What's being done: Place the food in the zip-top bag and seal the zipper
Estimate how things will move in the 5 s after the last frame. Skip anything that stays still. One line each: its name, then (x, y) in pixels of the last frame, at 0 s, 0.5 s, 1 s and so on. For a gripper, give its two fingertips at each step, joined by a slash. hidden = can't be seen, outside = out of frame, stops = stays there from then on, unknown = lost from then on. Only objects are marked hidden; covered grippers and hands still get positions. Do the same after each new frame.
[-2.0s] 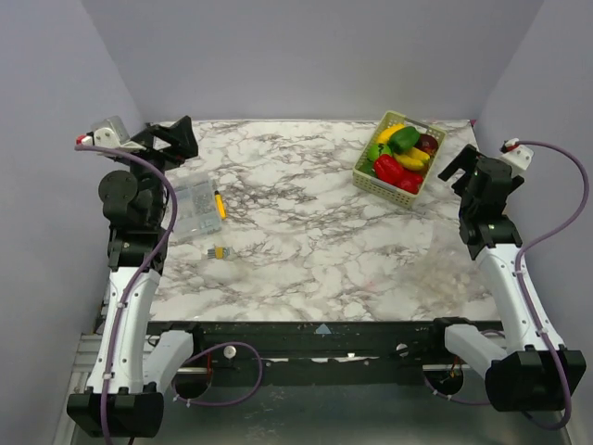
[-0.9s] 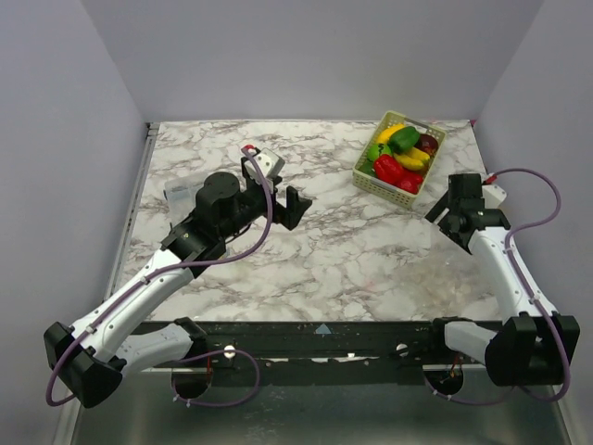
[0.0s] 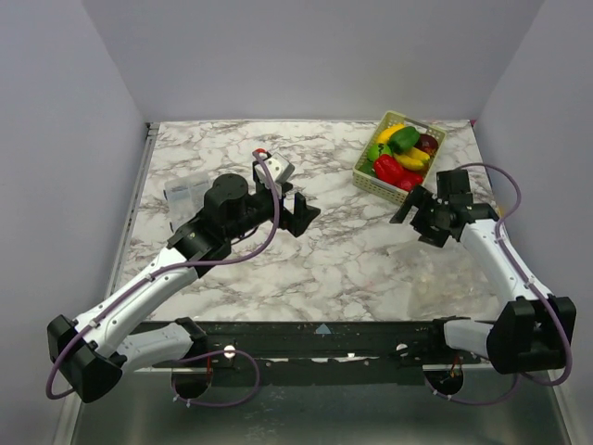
clear zip-top bag: (448, 271) (448, 271) (448, 271) (448, 271) (440, 269) (403, 251) (329, 199) (316, 203) (305, 207) (297, 210) (281, 211)
robot's left gripper: (293, 187)/(320, 209) (295, 190)/(322, 212) (295, 192)/(321, 213) (296, 194)/(322, 214) (292, 192)/(318, 207) (297, 197)/(318, 209) (266, 179)/(292, 188) (272, 187)/(294, 192) (274, 190)/(287, 192) (279, 193)/(281, 193) (259, 186)/(260, 186)
robot's right gripper: (392, 221)/(419, 238) (416, 202)/(445, 223) (437, 235)/(465, 244) (444, 238)/(459, 242) (441, 237)/(442, 237) (399, 215)/(399, 215) (348, 178)/(348, 178) (316, 195)/(316, 195) (313, 191)/(313, 191) (311, 195)/(311, 195) (299, 196)/(316, 200)

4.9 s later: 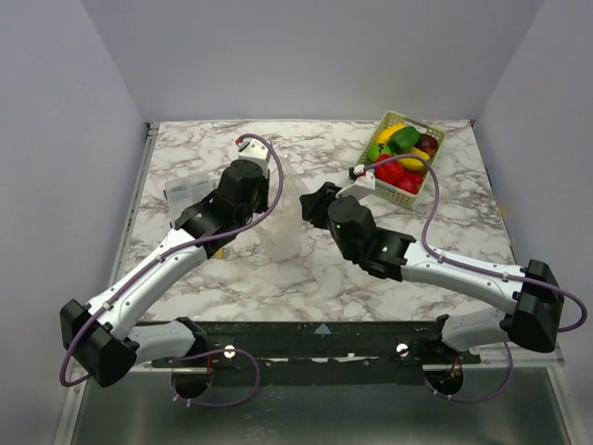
clear zip-top bag: (283, 210) (272, 215) (274, 219) (280, 223) (282, 226) (283, 227) (285, 227) (286, 228) (288, 230) stops
red bell pepper: (388, 169) (388, 169) (388, 169) (388, 169) (388, 169) (388, 170) (388, 170) (388, 170) (389, 167) (387, 164) (375, 168)
robot's left gripper: (264, 189)/(265, 189) (267, 190)/(268, 190) (285, 201)/(285, 201) (292, 204)/(293, 204) (299, 210)/(299, 210) (301, 210)/(301, 211) (302, 213)/(303, 214) (304, 212)/(304, 212) (307, 216)/(308, 216) (306, 219)/(306, 219) (305, 223)/(305, 223)
robot's right gripper: (303, 196)/(316, 199) (307, 187)/(326, 191) (359, 167)/(377, 177) (395, 158)/(411, 171) (379, 160)/(405, 166) (374, 167)/(400, 161) (374, 167)/(398, 160) (377, 164)/(395, 159) (380, 156)/(399, 155) (380, 152)/(399, 154) (372, 150)/(389, 158)

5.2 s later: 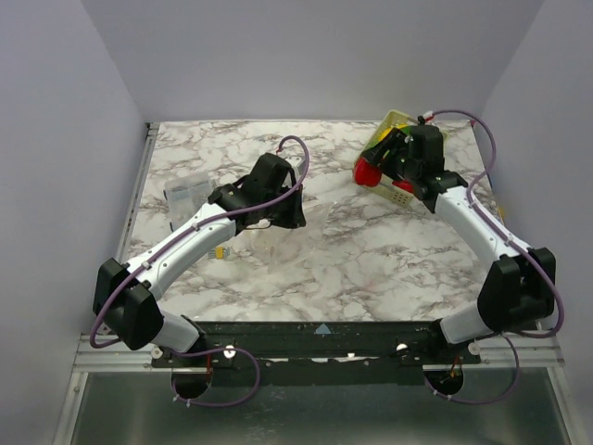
clear zip-top bag: (290, 234) (290, 234) (294, 233) (299, 234) (302, 236) (302, 238) (296, 237) (294, 234) (290, 222) (286, 226) (273, 230)
red bell pepper: (368, 171) (359, 213) (325, 229) (311, 238) (309, 242) (296, 247) (289, 244) (289, 245) (290, 243) (283, 243) (270, 238)
robot's left gripper: (305, 223)/(305, 223) (305, 222)/(305, 223) (302, 215)/(302, 215) (309, 213)/(309, 213) (308, 220)/(309, 220) (307, 220)/(307, 220) (305, 216)/(305, 216) (304, 218)/(305, 218) (286, 196)/(286, 196) (285, 203)/(285, 203) (280, 211)/(280, 211)
robot's right gripper: (364, 155)/(378, 165) (365, 198)/(367, 210) (323, 218)/(326, 229) (311, 218)/(317, 229) (309, 226)/(319, 237) (300, 227)/(318, 242) (306, 219)/(330, 227) (313, 239)/(328, 240) (304, 206)/(304, 206) (304, 214)/(304, 214) (292, 221)/(296, 221)

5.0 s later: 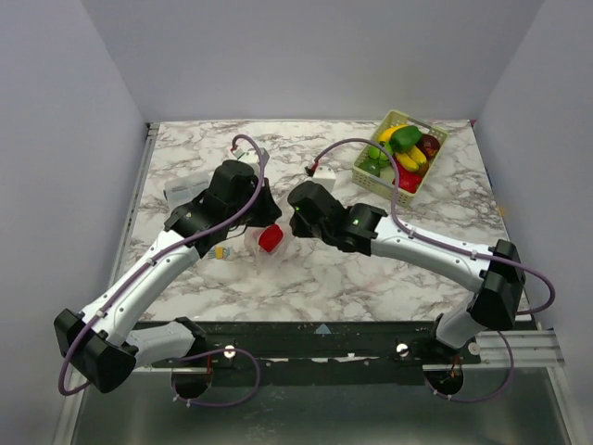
clear zip-top bag: (273, 230) (272, 229) (277, 226) (278, 227) (279, 227) (280, 228) (280, 229) (281, 230) (284, 232) (290, 239) (302, 251)
red bell pepper: (271, 238) (270, 238) (267, 237) (268, 239) (269, 239) (270, 240) (270, 241) (270, 241) (274, 245) (285, 257) (307, 282)
round red fruit: (406, 183) (406, 183) (406, 183) (406, 183) (406, 183) (404, 182) (400, 177) (380, 187) (351, 205) (329, 214) (306, 224)
robot's left gripper: (280, 211)/(281, 211) (280, 209)/(281, 209) (280, 212)/(280, 212) (283, 214)/(284, 214) (285, 215)/(286, 215) (287, 217)/(288, 217) (287, 217)/(287, 217) (288, 217)/(289, 218) (290, 219)/(291, 219) (298, 221)/(298, 221) (299, 222)/(300, 222)
robot's right gripper: (292, 220)/(295, 221) (282, 190)/(308, 191) (372, 146)/(395, 156) (388, 164)/(408, 170) (393, 176)/(416, 181) (395, 181)/(416, 186) (392, 168)/(411, 173) (378, 181)/(395, 190) (348, 195)/(358, 197) (328, 215)/(335, 208) (303, 226)/(312, 214)

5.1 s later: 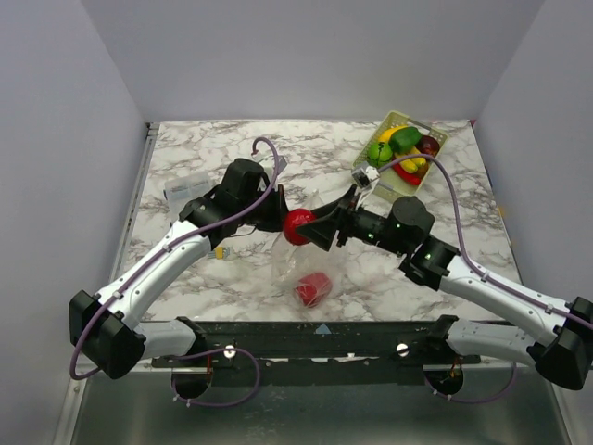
round red fruit: (299, 226) (302, 232) (303, 239) (309, 234) (315, 242) (320, 251) stops
robot's right gripper: (296, 227)/(306, 214) (282, 223)/(298, 210) (296, 238)/(312, 227) (300, 228)/(320, 220) (302, 221)/(332, 211) (303, 220)/(333, 212) (303, 189)/(337, 185) (360, 129)/(394, 142) (385, 127)/(407, 148) (406, 119)/(421, 144) (404, 133)/(414, 149)

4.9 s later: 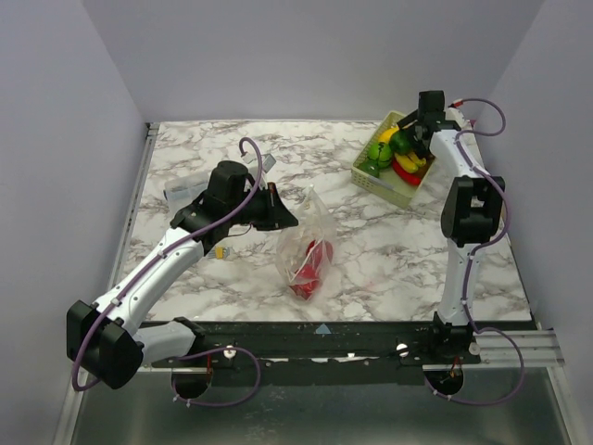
round red fruit: (319, 252) (319, 252) (319, 252) (320, 253) (319, 253) (315, 254) (314, 256) (315, 254) (315, 252) (313, 246) (309, 245)
green bell pepper: (403, 141) (398, 146) (375, 158) (317, 188) (297, 224) (303, 235) (305, 242) (313, 247) (314, 261) (310, 257) (306, 259)
robot's right gripper: (403, 130)/(416, 150) (405, 135)/(414, 148) (370, 154)/(381, 164) (316, 187)/(325, 181) (299, 229)/(312, 220) (294, 235)/(314, 235) (306, 229)/(327, 232) (303, 213)/(335, 218) (304, 220)/(329, 221) (300, 207)/(327, 206) (345, 149)/(373, 157)

